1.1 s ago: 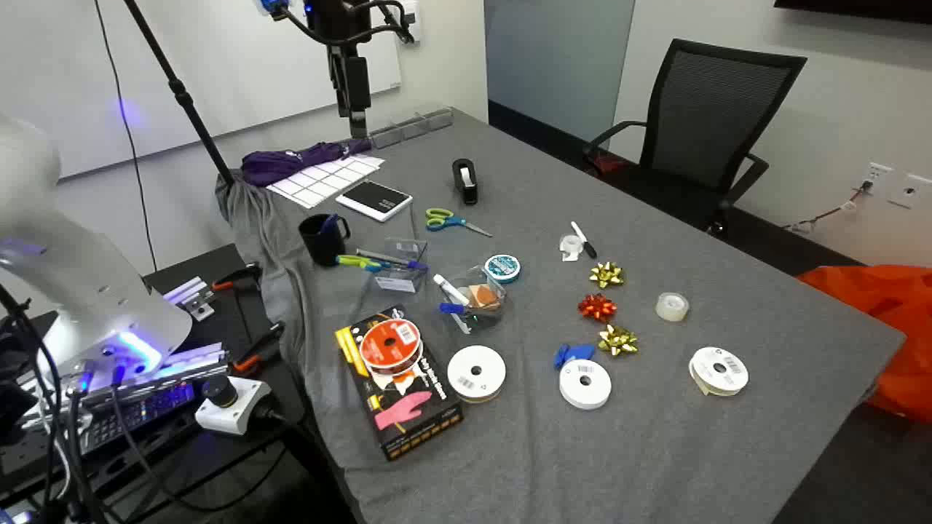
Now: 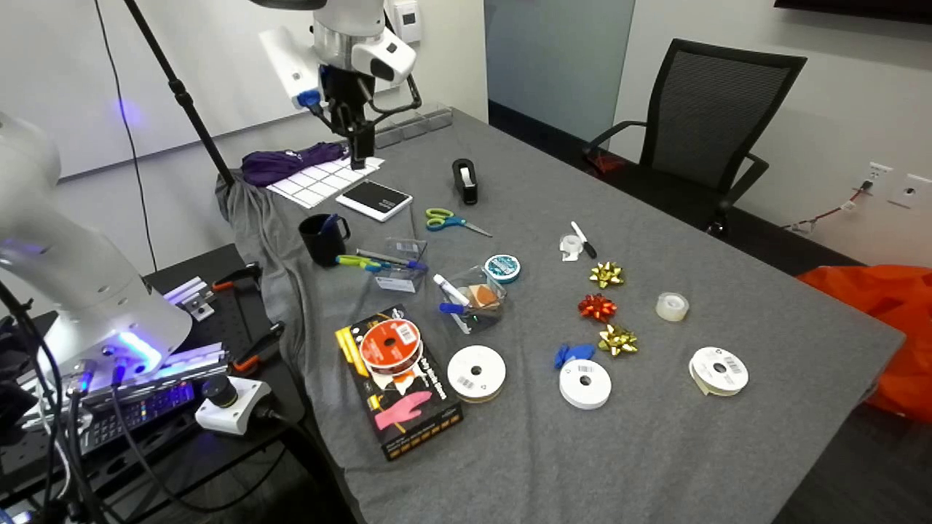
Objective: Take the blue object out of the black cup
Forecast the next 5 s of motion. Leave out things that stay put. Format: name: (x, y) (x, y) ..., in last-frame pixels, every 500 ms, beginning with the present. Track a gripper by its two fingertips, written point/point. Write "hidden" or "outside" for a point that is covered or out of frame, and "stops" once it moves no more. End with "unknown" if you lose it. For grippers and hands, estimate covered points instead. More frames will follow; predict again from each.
gripper: (359, 167)/(339, 134) (346, 189)/(323, 153) (346, 192)/(323, 156) (347, 215)/(326, 182) (341, 226)/(320, 193) (344, 233)/(323, 201) (341, 235)/(323, 207) (336, 229)/(328, 218) (334, 227)/(330, 222) (330, 225)/(327, 219) (328, 217)/(324, 211)

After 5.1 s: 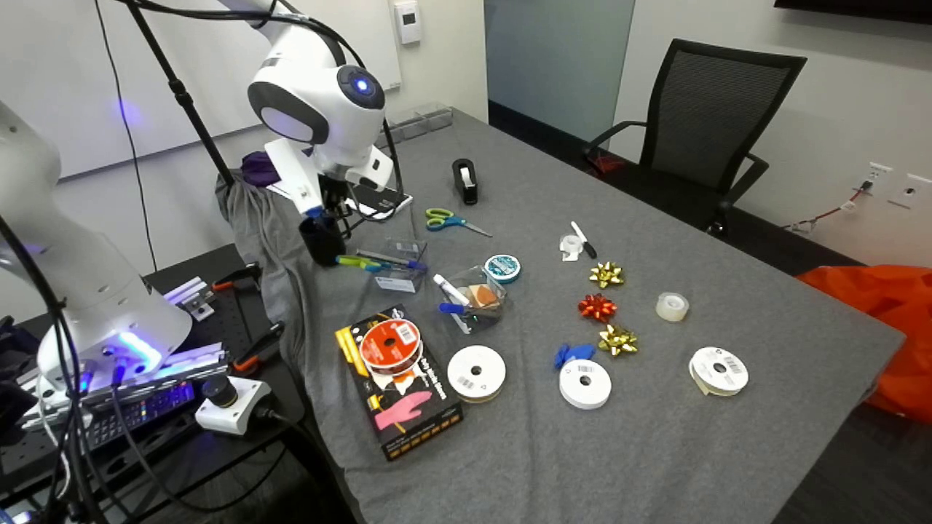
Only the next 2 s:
blue marker-like object: (319, 217) (313, 177) (341, 143) (395, 165) (437, 188)
gripper: (327, 215)/(324, 209) (319, 177)/(316, 171) (339, 135)/(337, 128) (398, 136)/(397, 130) (441, 167)/(440, 161)

